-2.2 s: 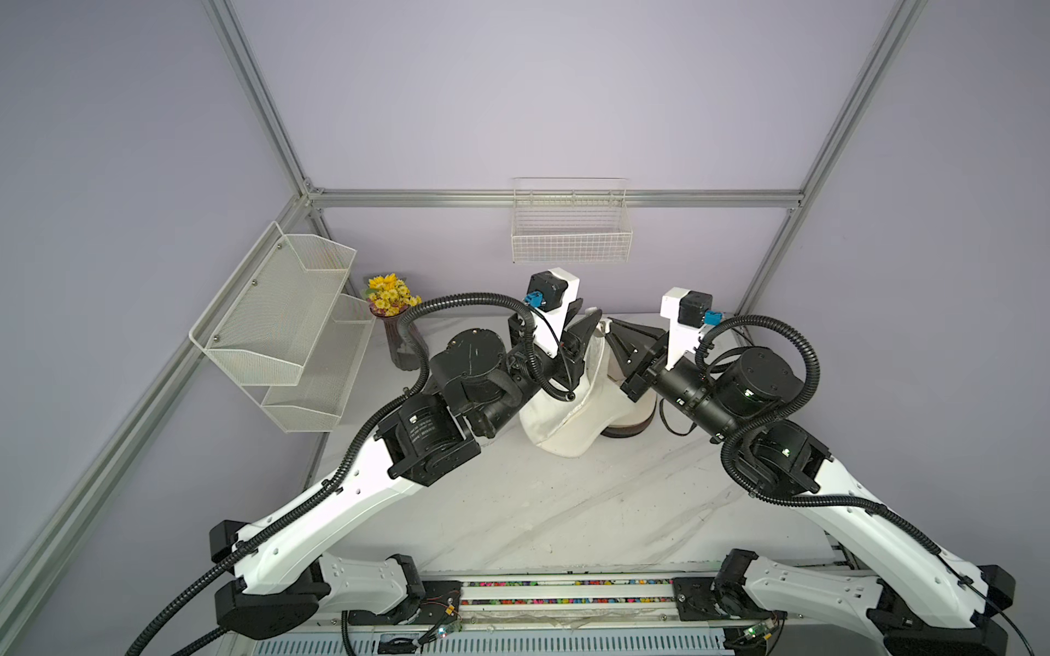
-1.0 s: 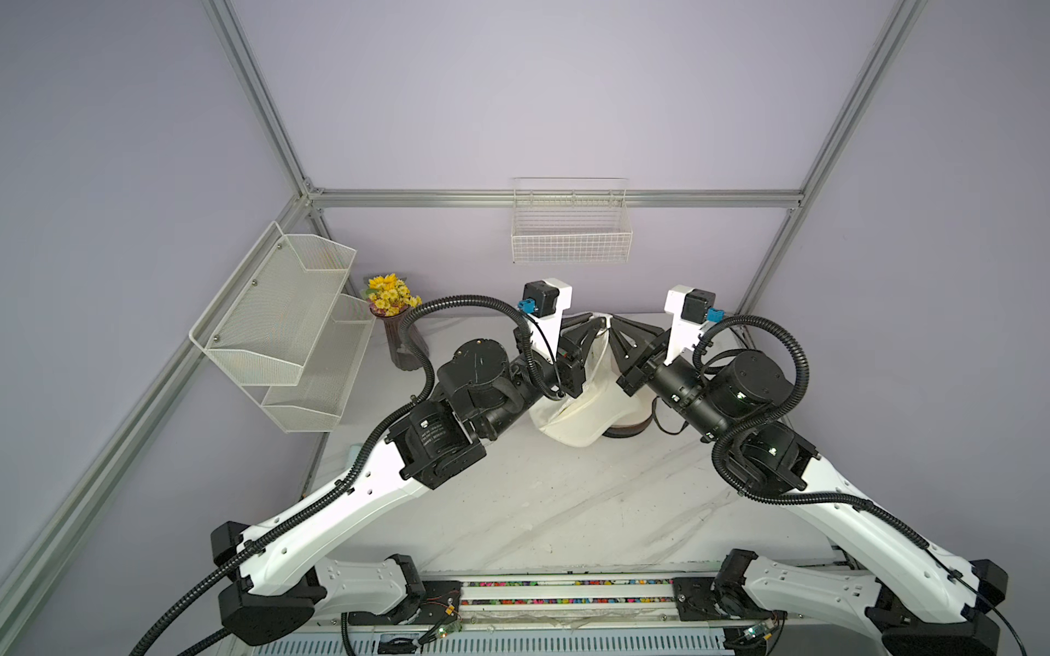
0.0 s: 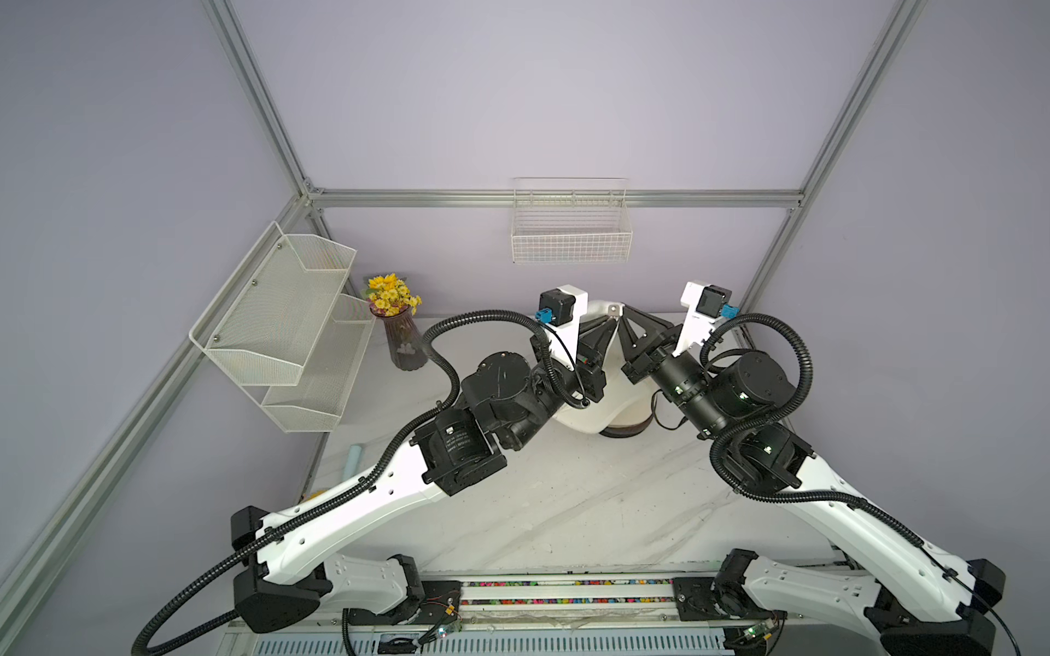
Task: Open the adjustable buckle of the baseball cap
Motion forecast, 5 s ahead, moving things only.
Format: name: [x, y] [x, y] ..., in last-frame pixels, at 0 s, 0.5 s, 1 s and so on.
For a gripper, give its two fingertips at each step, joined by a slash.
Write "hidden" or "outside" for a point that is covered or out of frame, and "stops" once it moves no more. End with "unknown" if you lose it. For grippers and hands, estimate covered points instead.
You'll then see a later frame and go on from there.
white baseball cap: [594, 371] [584, 371] [579, 371] [575, 376] [574, 376] [574, 379] [573, 379] [568, 355] [575, 349] [545, 378] [476, 416]
robot's left gripper: [612, 324]/[618, 327] [580, 318]/[622, 341] [588, 333]/[617, 352] [586, 329]/[605, 340] [593, 333]/[594, 333] [592, 333]/[593, 333] [594, 334]/[595, 335] [595, 348]/[596, 349] [581, 358]/[582, 359] [496, 351]/[499, 352] [449, 340]/[451, 340]
robot's right gripper: [613, 308]/[614, 308] [605, 312]/[606, 311] [599, 314]/[600, 314] [594, 317]/[596, 317] [593, 319]/[594, 318] [590, 327]/[596, 323] [590, 325]/[591, 324] [589, 304]/[590, 303] [601, 287]/[603, 286] [535, 328]/[536, 327] [493, 364]/[494, 364]

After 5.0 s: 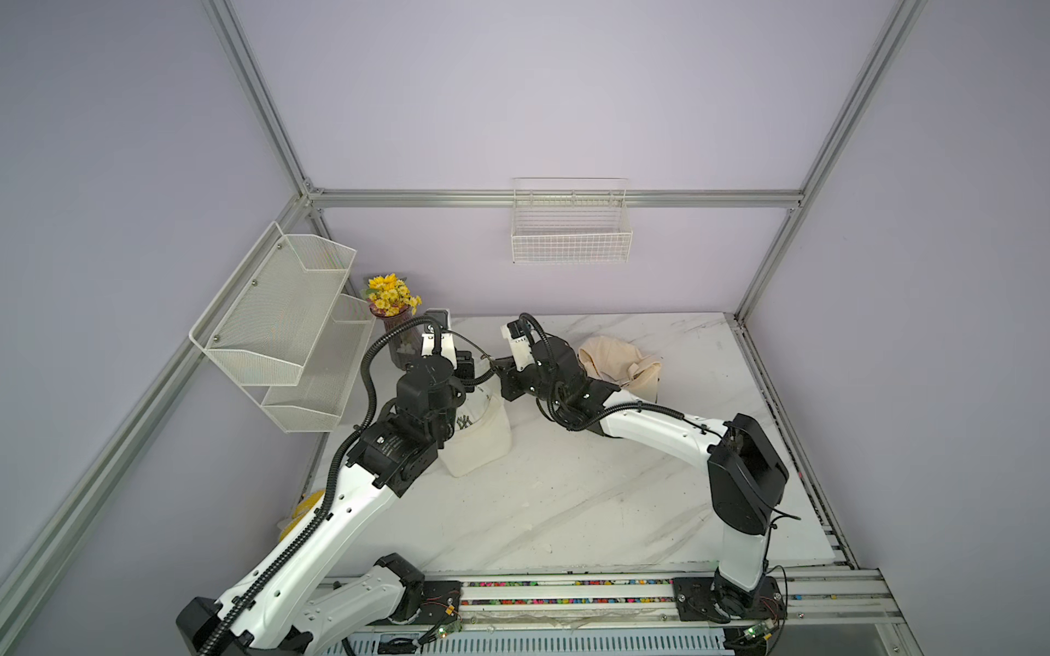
robot's left gripper: [446, 339]/[449, 339] [439, 350]/[441, 350] [433, 324]/[435, 324] [413, 319]/[455, 321] [494, 305]/[537, 319] [576, 334]/[603, 350] [583, 350]/[601, 362] [591, 356]/[594, 358] [587, 354]/[587, 354] [585, 333]/[586, 334] [582, 329]/[583, 329]
robot's right gripper: [492, 363]/[493, 363] [488, 359]/[489, 359] [483, 352]/[490, 350] [493, 348]/[515, 338] [597, 316]/[633, 310] [653, 355]/[679, 352] [652, 363]/[679, 360] [653, 362]/[680, 359] [647, 364]/[680, 358] [639, 370]/[670, 359] [630, 373]/[659, 360]

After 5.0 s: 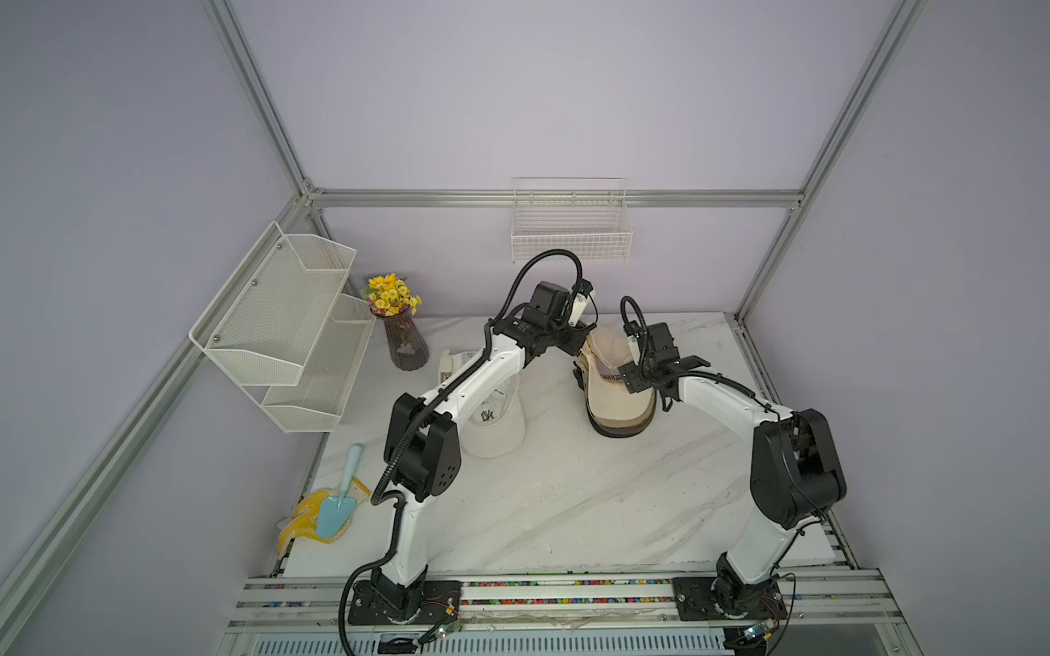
pinkish-beige baseball cap: [615, 374] [615, 372] [615, 372] [612, 371] [612, 371] [610, 369] [607, 366] [607, 366] [608, 366] [604, 363] [597, 358]
robot's left gripper: [582, 329]/[583, 329] [583, 329]/[584, 330] [581, 330]/[582, 330] [577, 328]/[578, 328] [579, 328]/[579, 328] [573, 331]/[573, 331] [567, 328]/[568, 328] [567, 327]/[568, 327] [568, 327]/[569, 327] [555, 323]/[581, 333] [542, 291]/[578, 307]
robot's right gripper: [630, 373]/[659, 360] [635, 356]/[644, 352] [631, 344]/[653, 336] [630, 364]/[651, 352] [630, 355]/[631, 354] [636, 326]/[650, 319] [630, 364]/[650, 341] [616, 359]/[630, 337] [620, 346]/[621, 345] [640, 312]/[641, 312] [645, 329]/[646, 328]

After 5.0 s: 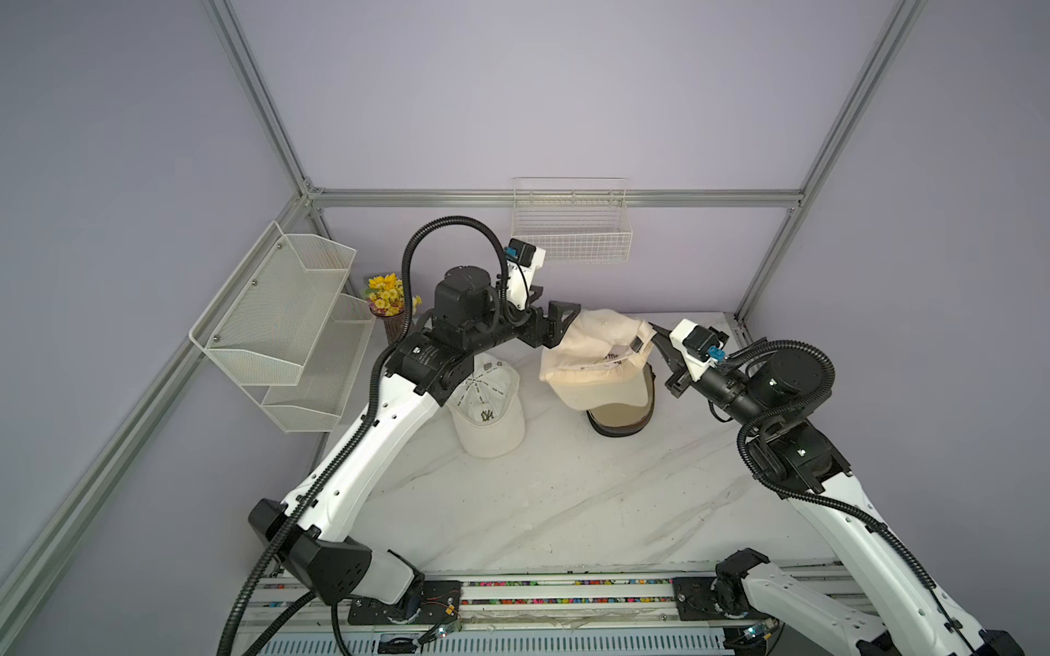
pinkish-beige baseball cap: [597, 358] [612, 385] [587, 405] [592, 397] stops
robot's left gripper: [542, 291]/[578, 307] [583, 311]/[610, 323] [606, 307]/[619, 313] [618, 327]/[632, 336] [614, 342]/[629, 351] [610, 347]/[623, 354] [617, 349]/[618, 349] stops
robot's right gripper: [645, 329]/[646, 328] [632, 341]/[633, 340] [620, 348]/[620, 347] [616, 348]/[617, 347] [615, 349]/[616, 348] [616, 347]/[617, 346] [619, 346]/[620, 345] [622, 347]/[623, 346] [625, 353]/[632, 345] [621, 355]/[623, 352] [616, 353]/[624, 344]

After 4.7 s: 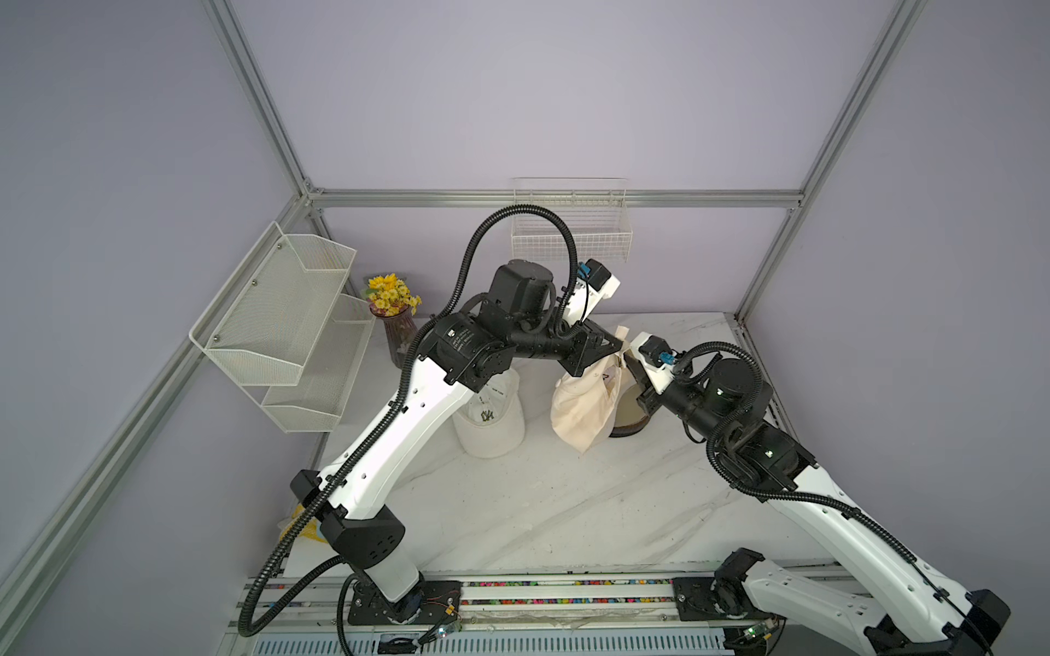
pinkish-beige baseball cap: [589, 399] [593, 395] [593, 393] [593, 394] [595, 391] [595, 389] [598, 376] [608, 348] [606, 331] [599, 329] [596, 330]
robot's left gripper: [620, 345]/[620, 345] [621, 347]/[626, 351] [604, 322]/[627, 341] [610, 321]/[631, 341] [614, 330]/[631, 347] [627, 343]/[632, 349] [631, 347]/[631, 347] [621, 365]/[621, 365] [599, 370]/[616, 388] [600, 353]/[628, 384] [606, 331]/[631, 353]
robot's right gripper: [619, 355]/[624, 350] [619, 347]/[620, 347] [618, 347]/[619, 346] [617, 347]/[618, 347] [617, 347]/[618, 346] [616, 346]/[617, 346] [617, 337]/[618, 337] [621, 294]/[622, 294] [627, 281]/[628, 280] stops

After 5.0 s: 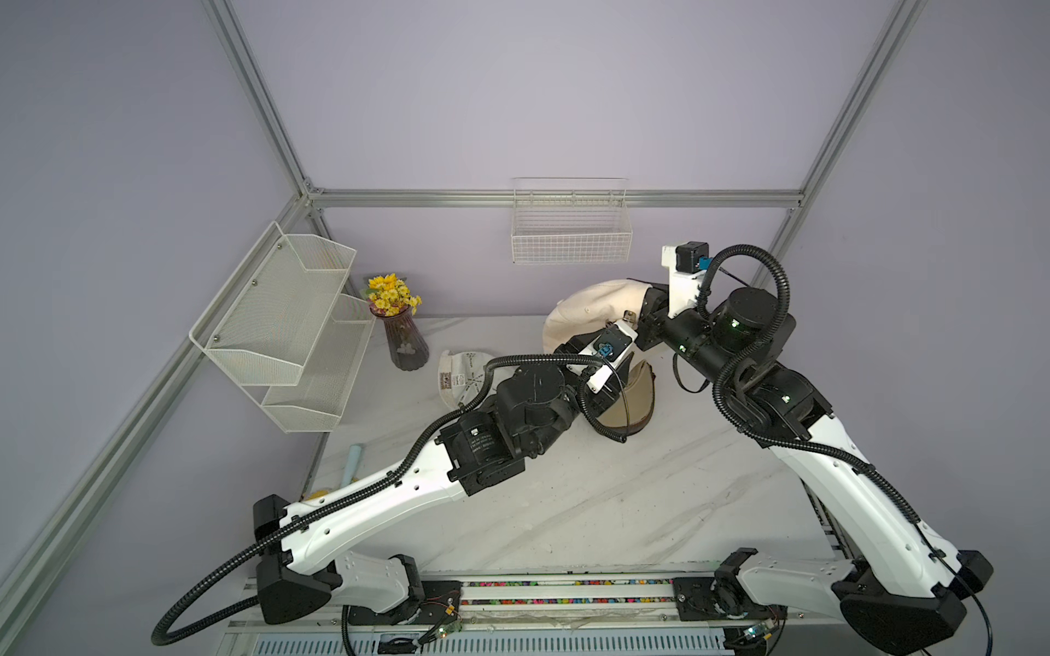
pinkish-beige baseball cap: [596, 330] [596, 330] [600, 336] [605, 342] [610, 348] [607, 361] [605, 353] [610, 328] [576, 356] [542, 384] [516, 409]
robot's left gripper: [606, 331]/[631, 353] [614, 323]/[635, 340] [627, 320]/[635, 326] [630, 324]/[630, 325] [613, 315]/[614, 315] [613, 319]/[613, 319] [612, 331]/[613, 331] [602, 349]/[602, 349] [583, 360]/[584, 361] [492, 344]/[493, 344] [451, 361]/[451, 361]
robot's right gripper: [623, 284]/[624, 284] [623, 285]/[624, 284] [628, 288]/[629, 287] [629, 290]/[630, 290] [626, 297]/[639, 291] [618, 307]/[632, 298] [625, 294]/[626, 293] [636, 270]/[637, 270] [637, 261]/[638, 261] [572, 315]/[573, 315] [524, 353]/[525, 353]

